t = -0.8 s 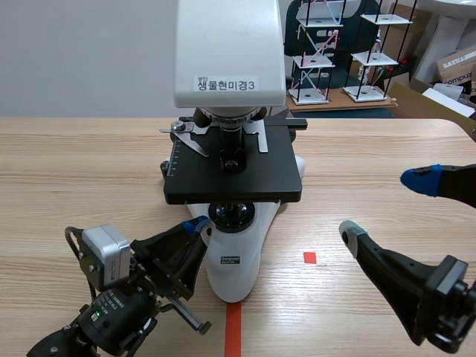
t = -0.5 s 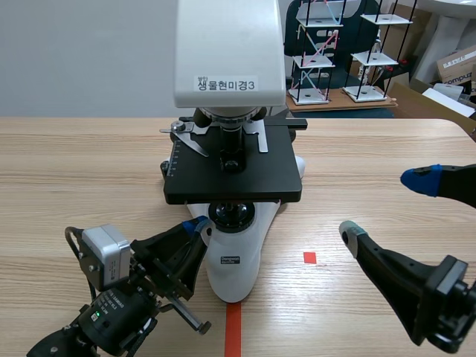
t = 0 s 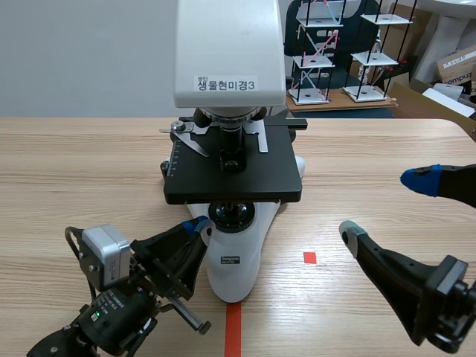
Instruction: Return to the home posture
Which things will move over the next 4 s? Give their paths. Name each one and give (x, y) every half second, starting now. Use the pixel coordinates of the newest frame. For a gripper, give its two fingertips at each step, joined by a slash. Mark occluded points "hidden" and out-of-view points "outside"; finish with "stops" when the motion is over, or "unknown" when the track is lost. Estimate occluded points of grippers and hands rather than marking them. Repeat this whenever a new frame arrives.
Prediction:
left gripper: (205, 219)/(209, 222) (174, 239)/(190, 255) (114, 233)/(158, 281) (68, 203)/(133, 285) (50, 184)/(119, 271) (48, 181)/(117, 265) stops

